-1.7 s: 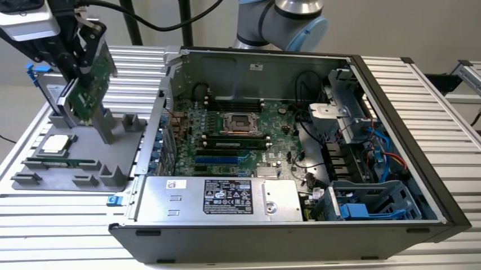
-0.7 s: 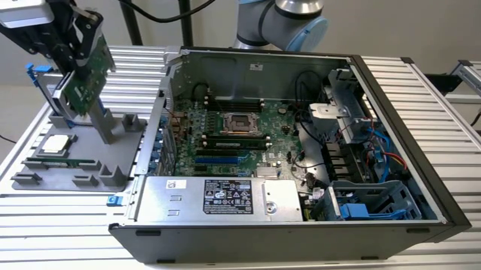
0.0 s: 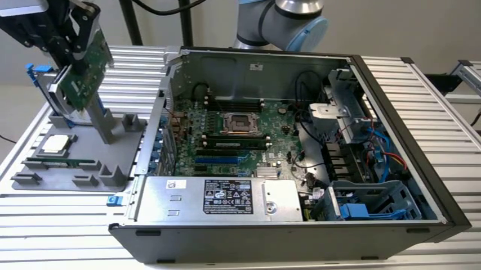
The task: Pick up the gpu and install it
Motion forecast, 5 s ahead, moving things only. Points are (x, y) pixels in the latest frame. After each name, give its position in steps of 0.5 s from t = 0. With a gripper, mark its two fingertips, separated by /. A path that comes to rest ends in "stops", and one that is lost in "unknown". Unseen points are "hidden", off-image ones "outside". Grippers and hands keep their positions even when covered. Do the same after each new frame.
green graphics card: (81, 69) (79, 65) (77, 63) (77, 61) (76, 60) (75, 59) (78, 58) (82, 58) (86, 58) (91, 59) (95, 60)
gripper: (74, 72)/(74, 72) (72, 67)/(72, 67) (70, 63)/(70, 63) (68, 59)/(68, 59) (67, 58)/(67, 58) (67, 58)/(67, 58) (70, 58)/(70, 58) (75, 58)/(75, 58) (79, 58)/(79, 58) (83, 58)/(83, 58) (88, 58)/(88, 58)

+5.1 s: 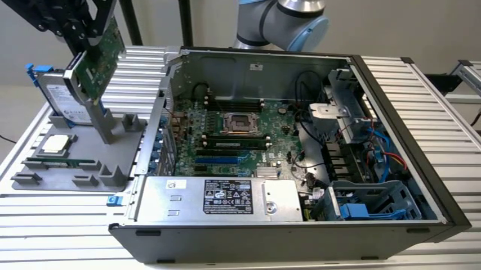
green graphics card: (95, 60) (95, 60) (97, 60) (100, 60) (103, 60) (108, 60) (112, 61) (117, 61) (122, 61) (128, 62) (134, 62)
gripper: (88, 58)/(88, 58) (89, 58)/(89, 58) (89, 58)/(89, 58) (92, 58)/(92, 58) (97, 59)/(97, 59) (102, 59)/(102, 59) (107, 59)/(107, 59) (112, 59)/(112, 59) (117, 59)/(117, 59) (123, 59)/(123, 59) (131, 60)/(131, 60)

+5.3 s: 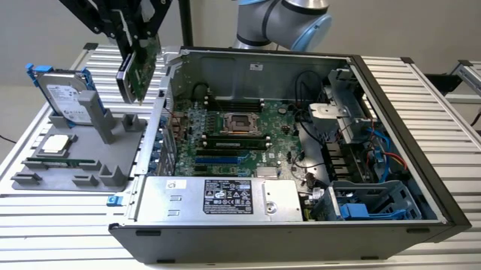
green graphics card: (138, 62) (145, 62) (151, 62) (157, 62) (163, 62) (169, 62) (175, 62) (181, 62) (187, 63) (192, 63) (198, 63)
gripper: (135, 60)/(135, 60) (142, 60)/(142, 60) (148, 60)/(148, 60) (155, 60)/(155, 60) (162, 61)/(162, 61) (168, 61)/(168, 61) (174, 61)/(174, 61) (181, 61)/(181, 61) (187, 61)/(187, 61) (193, 62)/(193, 62) (199, 62)/(199, 62)

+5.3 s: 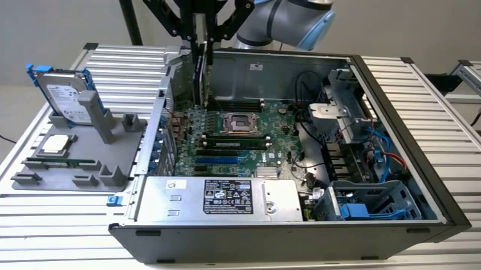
green graphics card: (201, 63) (208, 63) (214, 64) (219, 64) (223, 64) (229, 64) stops
gripper: (202, 62)/(202, 62) (208, 62)/(208, 62) (214, 62)/(214, 62) (219, 63)/(219, 63) (224, 63)/(224, 63) (229, 63)/(229, 63) stops

